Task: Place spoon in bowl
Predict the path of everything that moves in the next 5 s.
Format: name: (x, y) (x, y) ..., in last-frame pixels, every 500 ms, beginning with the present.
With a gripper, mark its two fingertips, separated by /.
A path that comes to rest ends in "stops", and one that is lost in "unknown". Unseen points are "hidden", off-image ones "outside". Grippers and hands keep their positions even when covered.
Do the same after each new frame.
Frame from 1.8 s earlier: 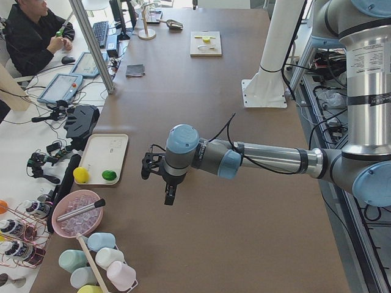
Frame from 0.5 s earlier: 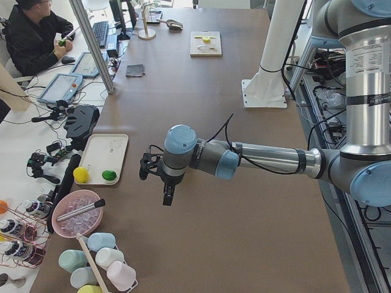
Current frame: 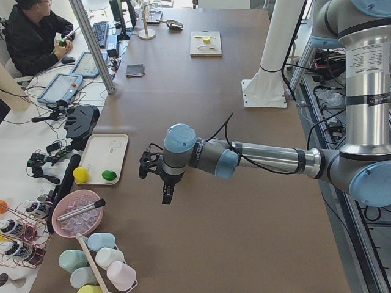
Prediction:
robot's left gripper: (165, 201)/(169, 179) (166, 201)/(169, 180) (166, 201)/(169, 180) (164, 198)/(168, 177) (159, 175)/(166, 157) (160, 163)/(168, 148) (158, 164)/(163, 148) (166, 165)/(171, 149) (172, 167)/(177, 153) (176, 164)/(177, 162) (174, 147)/(175, 146)
robot's right gripper: (195, 10)/(197, 6) (195, 10)/(197, 6) (195, 10)/(197, 6) (195, 10)/(197, 6) (191, 10)/(193, 6) (188, 14)/(189, 11) (188, 17)/(187, 15) (186, 19)/(186, 17) (186, 20)/(186, 17) stops

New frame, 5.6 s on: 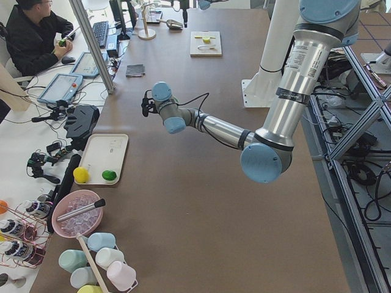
robot's left gripper: (168, 110)/(168, 110) (177, 96)/(177, 95) (182, 95)/(182, 94) (182, 95)/(182, 95) (182, 96)/(181, 88) (180, 90)/(179, 77) (179, 87)/(178, 75) (178, 88)/(178, 76) (178, 91)/(178, 78) (178, 91)/(178, 79) (167, 100)/(168, 87)
robot's right gripper: (186, 34)/(186, 30) (188, 36)/(189, 31) (190, 37)/(191, 32) (193, 39)/(194, 35) (196, 41)/(197, 36) (199, 45)/(200, 39) (201, 46)/(201, 40) (203, 49)/(203, 43) (204, 50)/(204, 46) (204, 48)/(203, 47) (199, 44)/(199, 43)

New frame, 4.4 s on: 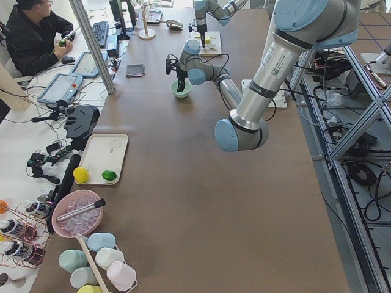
white spoon: (207, 47) (203, 44) (197, 45) (185, 55) (178, 67) (177, 80) (177, 85) (176, 87) stops
robot's left gripper: (178, 91)/(178, 79) (171, 95)/(171, 82) (155, 117)/(159, 103) (154, 147)/(157, 133) (157, 165)/(161, 150) (156, 168)/(161, 153) (156, 168)/(161, 153) (155, 177)/(161, 161) (155, 188)/(161, 171) (163, 204)/(169, 185) (171, 210)/(176, 190)
robot's right gripper: (204, 49)/(204, 47) (201, 44)/(201, 44) (190, 45)/(190, 44) (179, 54)/(179, 53) (170, 72)/(170, 71) (171, 83)/(171, 82) (172, 85)/(172, 82) (167, 69)/(166, 63) (164, 33)/(163, 29) (173, 11)/(171, 5) (187, 8)/(185, 2)

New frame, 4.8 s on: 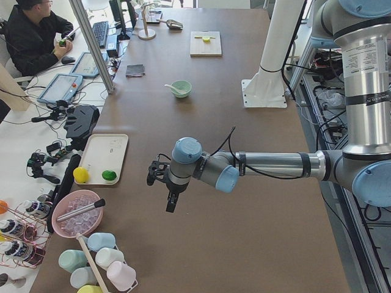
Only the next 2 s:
robot's right gripper: (182, 8)/(180, 2) (191, 6)/(190, 1) stops

